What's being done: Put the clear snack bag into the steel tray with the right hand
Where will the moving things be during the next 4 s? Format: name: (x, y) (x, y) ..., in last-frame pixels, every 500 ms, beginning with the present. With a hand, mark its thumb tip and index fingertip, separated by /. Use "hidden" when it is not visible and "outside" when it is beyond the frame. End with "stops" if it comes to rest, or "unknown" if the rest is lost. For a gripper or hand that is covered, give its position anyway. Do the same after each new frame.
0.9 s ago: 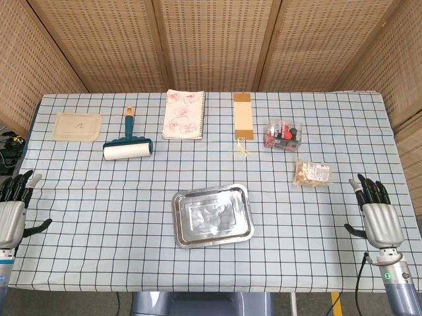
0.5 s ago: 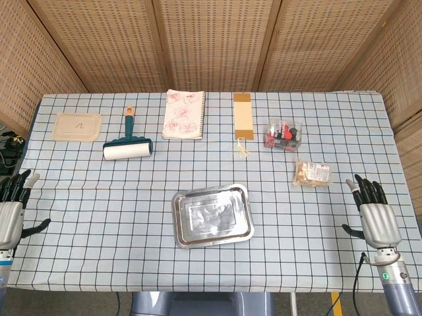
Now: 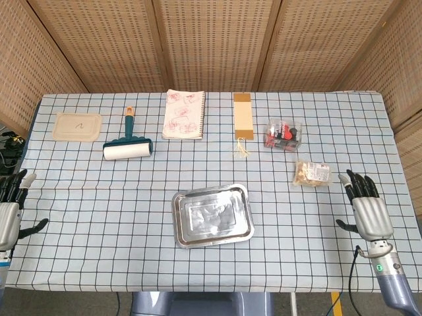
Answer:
clear snack bag: (313, 174) (313, 174) (312, 174) (303, 179) (261, 191) (228, 200) (209, 210) (214, 209) (214, 209)
left robot hand: (47, 220)/(35, 174) (50, 220)/(39, 176) (51, 219)/(42, 175) (54, 220)/(45, 175) stops
right robot hand: (337, 221)/(340, 175) (319, 198)/(316, 155) (312, 191)/(311, 154) (302, 192)/(302, 165) (265, 203)/(259, 174) (235, 213)/(225, 182) (220, 216)/(206, 180) (240, 207)/(226, 169) (312, 198)/(310, 156)

